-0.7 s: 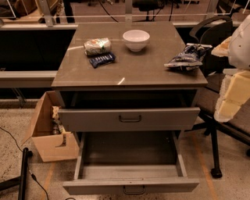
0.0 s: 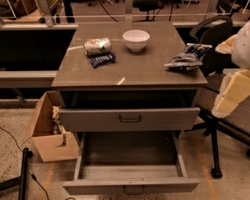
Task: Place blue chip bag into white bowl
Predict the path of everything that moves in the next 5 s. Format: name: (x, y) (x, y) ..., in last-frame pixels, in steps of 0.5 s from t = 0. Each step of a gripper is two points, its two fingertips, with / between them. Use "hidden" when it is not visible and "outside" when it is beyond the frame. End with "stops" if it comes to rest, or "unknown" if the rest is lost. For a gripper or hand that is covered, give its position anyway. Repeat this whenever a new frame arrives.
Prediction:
robot gripper with yellow fingers: (217, 114)/(217, 49) (226, 107)/(241, 76) (226, 93)/(246, 77) (220, 75)/(241, 65) (217, 60)/(238, 53) (215, 51)/(236, 45) (205, 51)/(226, 46) (194, 53)/(213, 47) (185, 58)/(204, 53) (178, 62)/(196, 58) (179, 63)/(191, 59)

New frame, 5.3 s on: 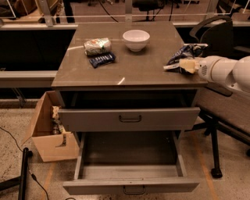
blue chip bag: (187, 58) (186, 52) (185, 36) (177, 17) (165, 13) (153, 15) (145, 17) (139, 20) (137, 23) (137, 25) (137, 27)
robot gripper with yellow fingers: (180, 63)/(189, 60) (181, 57)/(186, 55) (181, 39)/(186, 38) (174, 21)/(179, 20) (162, 17)/(167, 16) (150, 18)/(155, 17) (142, 20)/(146, 19) (136, 22)/(140, 21) (134, 25)/(138, 24) (131, 26)/(140, 24) (126, 28)/(144, 24)

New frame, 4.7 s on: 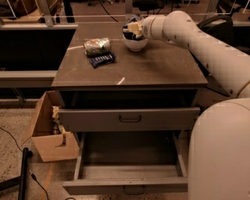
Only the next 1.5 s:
robot gripper with yellow fingers: (128, 27)/(142, 24) (125, 28)/(145, 24) (141, 24)/(163, 20) (159, 20)/(179, 16)

